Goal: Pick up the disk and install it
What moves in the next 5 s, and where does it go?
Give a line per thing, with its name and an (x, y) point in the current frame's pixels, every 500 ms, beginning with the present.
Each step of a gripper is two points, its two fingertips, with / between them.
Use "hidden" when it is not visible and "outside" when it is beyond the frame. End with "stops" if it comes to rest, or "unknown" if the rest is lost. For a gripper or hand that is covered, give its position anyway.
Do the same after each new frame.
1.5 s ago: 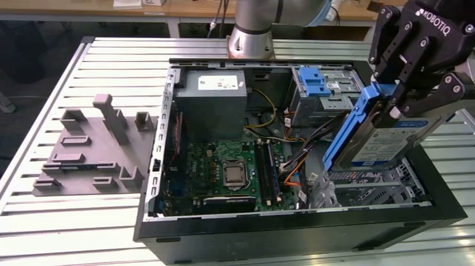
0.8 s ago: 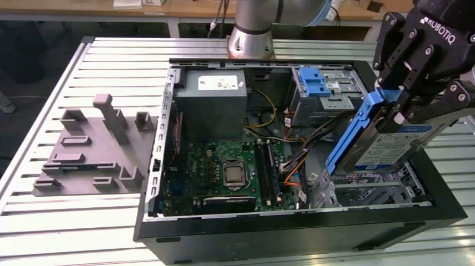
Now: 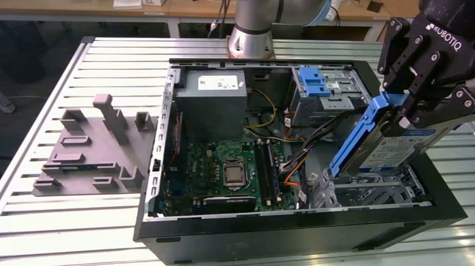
hard disk in blue caddy: (394, 139) (393, 141) (391, 143) (389, 145) (388, 147) (387, 149) (385, 151) (384, 153) (382, 156) (380, 158) (379, 160)
black Robotiq gripper: (391, 133)/(386, 118) (390, 135)/(385, 120) (388, 137)/(383, 123) (387, 140)/(382, 125) (385, 142)/(381, 127) (384, 144)/(379, 129) (382, 146)/(378, 131) (381, 148)/(376, 133) (379, 150)/(375, 136) (377, 153)/(373, 138) (376, 155)/(371, 140)

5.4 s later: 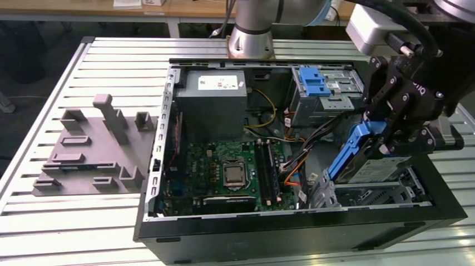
hard disk in blue caddy: (377, 163) (376, 165) (375, 167) (373, 169) (372, 171) (371, 174) (369, 176) (367, 178) (366, 179) (365, 181) (364, 182)
black Robotiq gripper: (374, 157)/(370, 143) (372, 160)/(368, 145) (370, 162)/(367, 147) (368, 164)/(365, 150) (367, 166)/(364, 152) (365, 168)/(362, 154) (362, 171)/(359, 157) (361, 173)/(358, 158) (359, 174)/(357, 160) (358, 176)/(355, 162) (357, 177)/(354, 163)

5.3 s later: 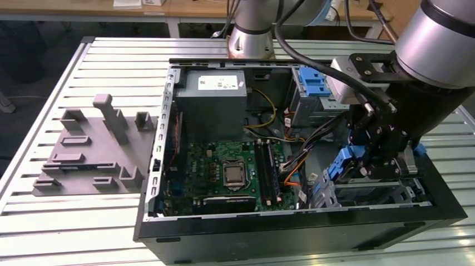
hard disk in blue caddy: (363, 183) (360, 186) (357, 190) (354, 193) (351, 196) stops
black Robotiq gripper: (356, 178)/(353, 164) (356, 178)/(353, 164) (356, 178)/(353, 164) (356, 179)/(352, 164) (356, 179)/(352, 163) (355, 179)/(352, 162) (355, 179)/(352, 162) (355, 179)/(352, 162) (356, 179)/(353, 162) (361, 179)/(357, 162) (366, 177)/(362, 161)

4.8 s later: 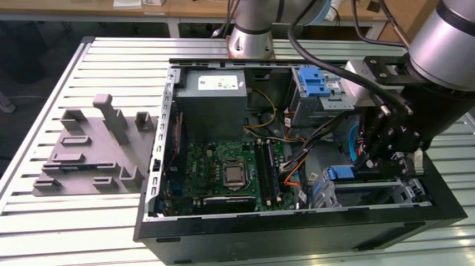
black Robotiq gripper: (364, 180)/(360, 163) (369, 174)/(365, 160) (374, 168)/(370, 157) (375, 162)/(372, 151) (376, 156)/(372, 147) (376, 152)/(373, 143) (377, 149)/(374, 142) (378, 149)/(375, 143) (377, 149)/(375, 144) stops

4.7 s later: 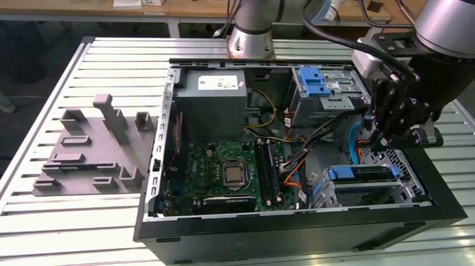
black Robotiq gripper: (377, 151)/(376, 147) (377, 151)/(376, 147) (377, 151)/(376, 147) (377, 150)/(376, 147) (377, 150)/(376, 146) (377, 151)/(376, 147) (377, 152)/(375, 148) (376, 155)/(374, 151) (375, 158)/(373, 154) (374, 161)/(373, 157) (375, 163)/(373, 159)

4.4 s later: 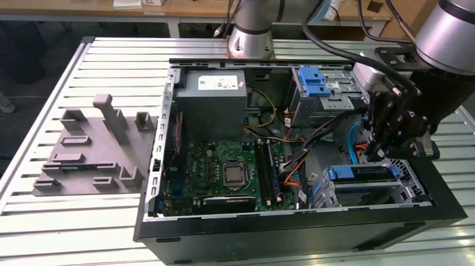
black Robotiq gripper: (374, 160)/(373, 157) (375, 162)/(373, 159) (375, 165)/(374, 161) (376, 167)/(374, 163) stops

